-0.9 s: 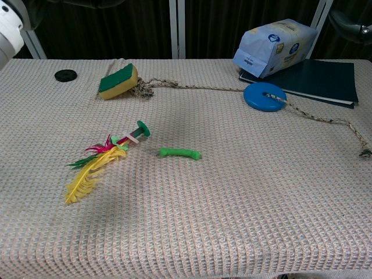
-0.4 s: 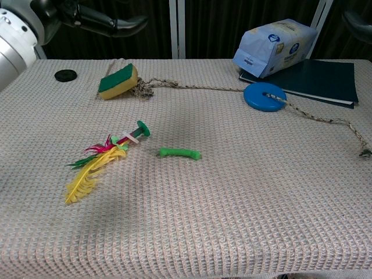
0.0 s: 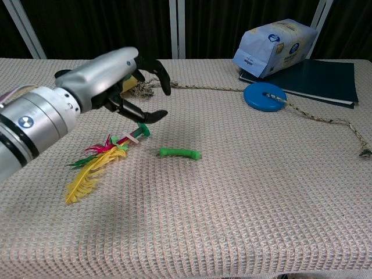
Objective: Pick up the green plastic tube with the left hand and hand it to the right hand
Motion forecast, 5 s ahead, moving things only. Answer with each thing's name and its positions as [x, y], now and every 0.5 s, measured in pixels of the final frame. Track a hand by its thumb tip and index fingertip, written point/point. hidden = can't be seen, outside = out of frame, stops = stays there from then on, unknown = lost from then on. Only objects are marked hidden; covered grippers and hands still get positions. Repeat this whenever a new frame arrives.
green plastic tube: [180, 153] [180, 153] [179, 153] [179, 152] [179, 152] [178, 153] [179, 139] [171, 91] [164, 57] [166, 55] [171, 63]
left robot hand: [167, 112]/[169, 94] [174, 149]/[174, 135] [173, 160]/[172, 148] [169, 157]/[168, 148] [168, 156]/[166, 149] [168, 156]/[166, 149] [169, 138]/[168, 131] [159, 89]/[157, 80] [155, 55]/[153, 46] [157, 53]/[155, 44] [161, 60]/[160, 52]
right robot hand: outside outside outside outside outside outside outside [306, 102]/[316, 40] [251, 116]/[256, 66] [201, 111]/[204, 77] [184, 93]/[183, 70]

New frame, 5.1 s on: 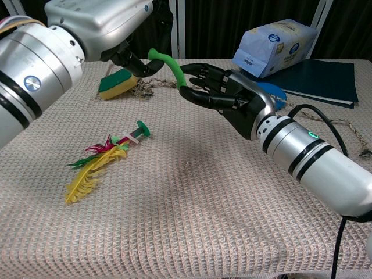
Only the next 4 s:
green plastic tube: [171, 65] [171, 66] [171, 69] [171, 69] [172, 70] [172, 71] [172, 75] [176, 76] [175, 76]
left robot hand: [162, 62]/[160, 54] [162, 63]/[160, 56] [163, 66]/[161, 58] [163, 66]/[161, 58] [164, 67]/[162, 59] [164, 67]/[162, 59] [161, 71]/[159, 63] [163, 75]/[160, 67] [161, 75]/[158, 66]
right robot hand: [180, 90]/[179, 69] [180, 85]/[178, 76] [181, 85]/[180, 79] [178, 87]/[177, 80] [178, 87]/[177, 80] [181, 85]/[180, 82] [186, 87]/[186, 83] [200, 82]/[201, 79] [211, 75]/[213, 72]

